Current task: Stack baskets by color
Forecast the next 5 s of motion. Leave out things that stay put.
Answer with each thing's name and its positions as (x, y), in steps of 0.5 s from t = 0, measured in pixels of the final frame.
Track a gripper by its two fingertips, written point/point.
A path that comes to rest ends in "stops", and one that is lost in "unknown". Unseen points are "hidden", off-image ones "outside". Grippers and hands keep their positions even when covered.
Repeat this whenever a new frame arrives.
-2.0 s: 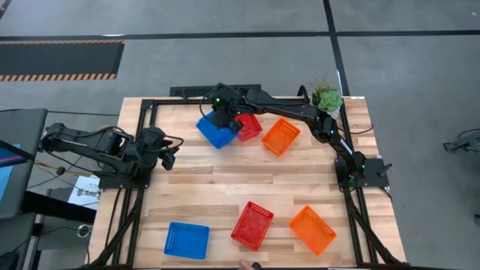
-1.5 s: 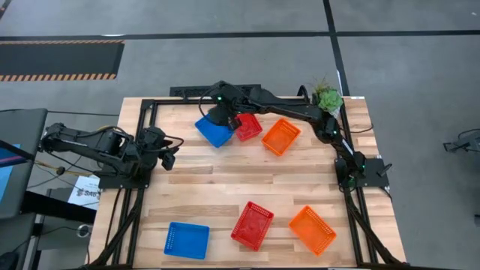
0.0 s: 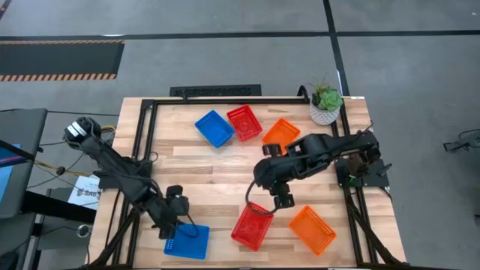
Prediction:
blue plastic basket: (187, 240) (188, 234) (203, 206) (217, 163) (210, 133) (195, 112) (192, 106) (195, 107) (195, 108) (200, 107) (206, 107)
robot's left gripper: (185, 213)/(184, 223) (182, 217)/(181, 225) (192, 199)/(192, 199) (204, 154)/(204, 154) (191, 126)/(192, 126) (180, 114)/(180, 114) (184, 114)/(184, 114) (185, 114)/(185, 114) (187, 115)/(188, 115) (190, 116)/(201, 122) (193, 123)/(199, 134)
robot's right gripper: (265, 190)/(262, 177) (266, 193)/(263, 181) (254, 164)/(259, 152) (237, 146)/(245, 138) (244, 134)/(254, 128) (215, 119)/(224, 111) (209, 112)/(218, 104) (206, 112)/(214, 104) (210, 109)/(211, 108) (214, 106)/(214, 106) (218, 97)/(218, 97)

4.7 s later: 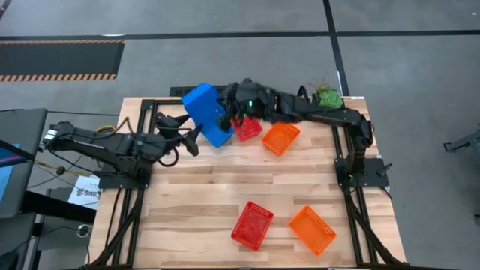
blue plastic basket: (204, 106) (207, 107) (212, 116) (215, 120) (218, 122) (218, 125) (215, 126) stops
robot's left gripper: (191, 115)/(202, 124) (189, 126)/(193, 137) (182, 126)/(186, 137) (182, 127)/(186, 138) (182, 127)/(186, 138) (182, 127)/(186, 138) (182, 127)/(186, 138) (182, 127)/(186, 138) (181, 130)/(186, 140) stops
robot's right gripper: (217, 99)/(217, 99) (216, 99)/(216, 99) (218, 110)/(218, 110) (223, 115)/(223, 115) (224, 116)/(224, 116) (224, 118)/(225, 117) (224, 119)/(226, 117) (228, 119)/(232, 114) (261, 141)/(265, 135) (267, 186)/(272, 177) (271, 218)/(278, 210)

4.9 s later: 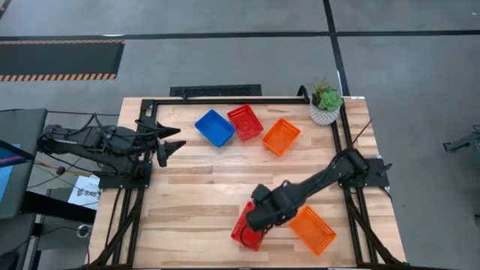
red plastic basket: (252, 226) (252, 226) (252, 226) (252, 226) (253, 227) (256, 215) (251, 180) (247, 144) (244, 116) stops
robot's right gripper: (270, 211)/(276, 202) (269, 223)/(277, 218) (267, 227)/(277, 224) (265, 231)/(275, 229) (265, 229)/(272, 227) (266, 201)/(266, 201) (256, 139)/(256, 139) (251, 102)/(251, 102) (248, 110)/(248, 110) (251, 111)/(252, 111) (252, 111)/(253, 110)

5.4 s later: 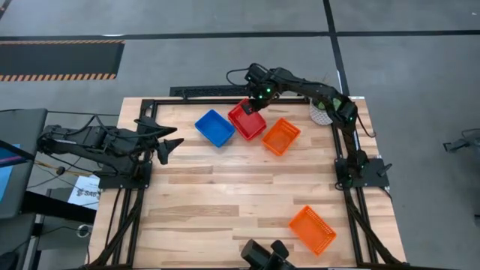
orange plastic basket: (312, 230) (312, 230) (312, 230) (312, 230) (312, 230) (312, 230) (312, 230) (292, 207) (289, 158) (288, 137) (285, 133)
robot's right gripper: (251, 112)/(254, 110) (251, 109)/(256, 107) (252, 108)/(254, 108) (269, 120)/(271, 118) (295, 159)/(300, 153) (312, 209)/(319, 205) (314, 221)/(321, 217) (304, 208)/(304, 208) (295, 151)/(295, 151) (293, 133)/(294, 133) (291, 135)/(291, 135)

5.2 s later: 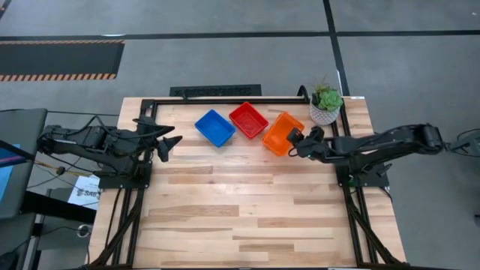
robot's left gripper: (174, 128)/(181, 136) (174, 127)/(181, 135) (174, 127)/(181, 135) (174, 127)/(182, 135) (175, 130)/(181, 140) (165, 121)/(169, 133) (166, 132)/(169, 142) (175, 141)/(179, 151) (184, 151)/(186, 161) stops
robot's right gripper: (290, 137)/(291, 138) (290, 139)/(292, 141) (289, 138)/(293, 143) (278, 133)/(281, 134) (285, 138)/(285, 130) (297, 142)/(297, 133) (303, 149)/(302, 142) (299, 154)/(298, 147) (297, 157)/(297, 150) (296, 160)/(296, 153) (296, 160)/(296, 153)

